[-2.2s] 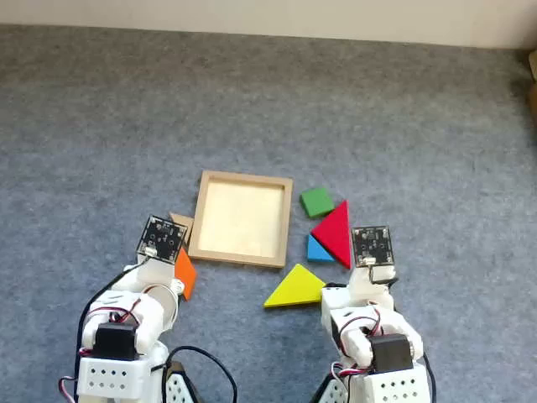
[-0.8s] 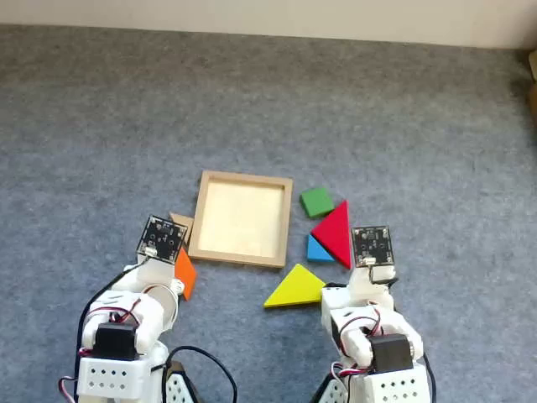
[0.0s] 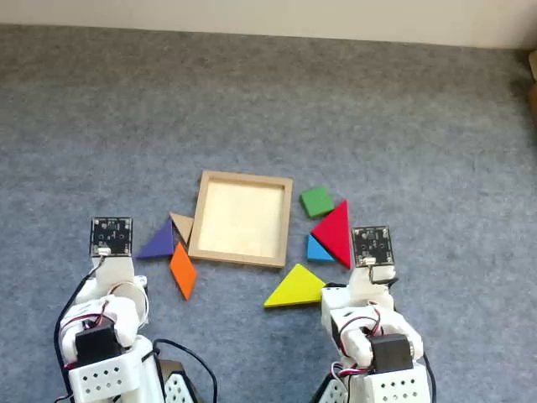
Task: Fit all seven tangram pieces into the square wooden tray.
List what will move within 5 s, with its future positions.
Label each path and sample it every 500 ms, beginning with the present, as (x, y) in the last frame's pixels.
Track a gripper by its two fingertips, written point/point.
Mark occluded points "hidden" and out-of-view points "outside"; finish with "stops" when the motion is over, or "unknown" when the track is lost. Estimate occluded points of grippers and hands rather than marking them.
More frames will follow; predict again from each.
left gripper: (117, 270)/(123, 270) (117, 270)/(123, 270) (117, 270)/(123, 270) (111, 272)/(117, 271) (102, 274)/(108, 273) stops
right gripper: (363, 280)/(363, 275) (363, 280)/(363, 275) (381, 264)/(381, 259) (388, 246)/(388, 241) (370, 225)/(370, 220) (348, 214)/(347, 207) (341, 228)/(340, 215) (332, 236)/(331, 216) (331, 240)/(330, 214) (335, 244)/(336, 214) (335, 245)/(336, 213)

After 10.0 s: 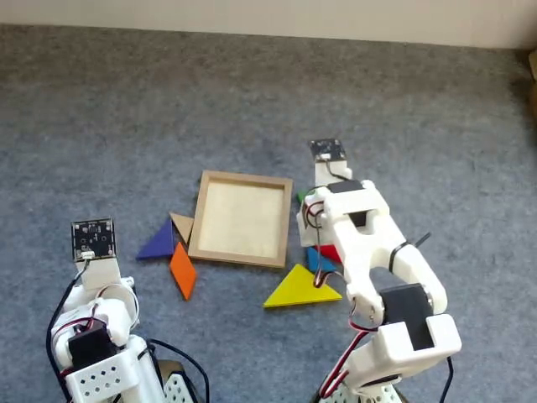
red large triangle: (333, 238) (330, 240) (329, 240) (330, 240) (329, 233) (327, 224) hidden (274, 185) hidden (269, 222) (268, 222)
right gripper: (332, 250)/(329, 220) (330, 255)/(324, 224) (330, 256)/(323, 226) (330, 255)/(323, 226) (330, 248)/(323, 219) (324, 233)/(316, 204) (300, 213)/(294, 185) (273, 211)/(273, 184) (269, 231)/(272, 203) (267, 233)/(270, 204) (263, 229)/(258, 199)

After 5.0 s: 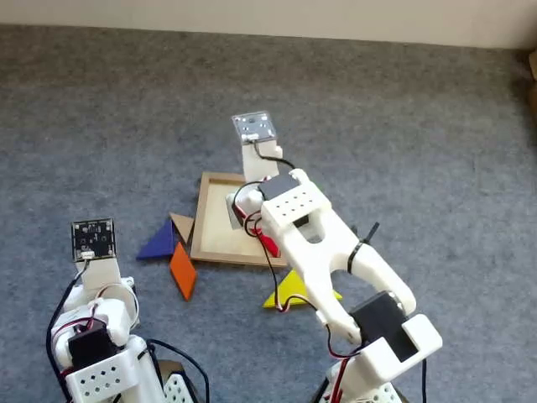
right gripper: (263, 229)/(258, 199) (264, 228)/(260, 202) (273, 226)/(270, 204) (283, 226)/(278, 205) (288, 241)/(277, 221) (296, 267)/(275, 250) (300, 287)/(273, 272) (301, 297)/(271, 282) (302, 299)/(273, 283) (302, 299)/(276, 283) (302, 297)/(280, 279)

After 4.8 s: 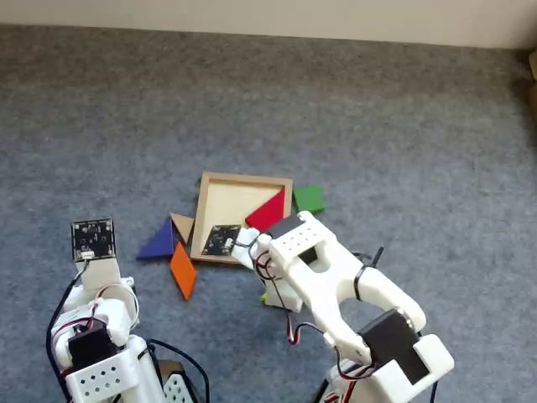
red large triangle: (268, 222) (268, 222) (268, 222) (268, 222) (268, 222) (269, 223) (272, 228) (274, 232) stops
yellow large triangle: (299, 287) (297, 286) (293, 284) (276, 249) (248, 206) (238, 230) (243, 239) (247, 247) (244, 252) stops
square wooden tray: (243, 220) (243, 220) (243, 220) (243, 220) (243, 220) (243, 221) (246, 227) (248, 231) stops
left gripper: (102, 274)/(108, 273) (102, 274)/(108, 273) (102, 274)/(108, 273) (101, 274)/(108, 273) (99, 275)/(106, 274) (99, 275)/(106, 274) (99, 275)/(106, 274) (99, 275)/(106, 274) (98, 275)/(105, 274) (93, 276)/(100, 275) (91, 277)/(97, 276)
right gripper: (302, 297)/(279, 280) (303, 297)/(281, 278) (299, 296)/(279, 275) (281, 262)/(263, 239) (254, 218)/(237, 196) (245, 243)/(227, 221) (250, 252)/(231, 230) (255, 260)/(236, 236) (262, 257)/(241, 234) (267, 248)/(247, 225) (267, 255)/(250, 231)

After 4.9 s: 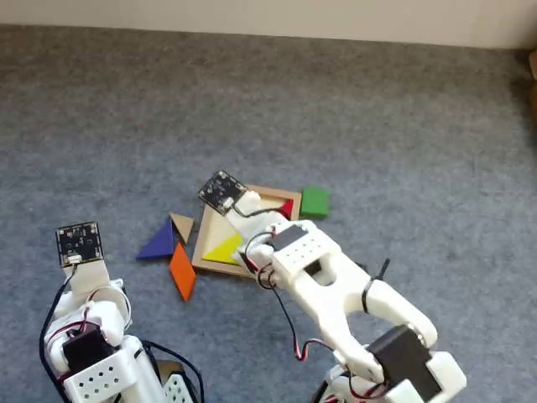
green square: (315, 201) (315, 201) (315, 201) hidden hidden (318, 203) (326, 208) (327, 212) hidden hidden hidden
right gripper: (265, 253)/(248, 229) (275, 263)/(258, 240) (298, 221)/(285, 198) (323, 208)/(318, 183) (320, 211)/(315, 185) (321, 214)/(316, 188) (328, 217)/(325, 191) (329, 222)/(325, 198) (298, 211)/(291, 188) (269, 206)/(259, 184) (257, 217)/(245, 196)

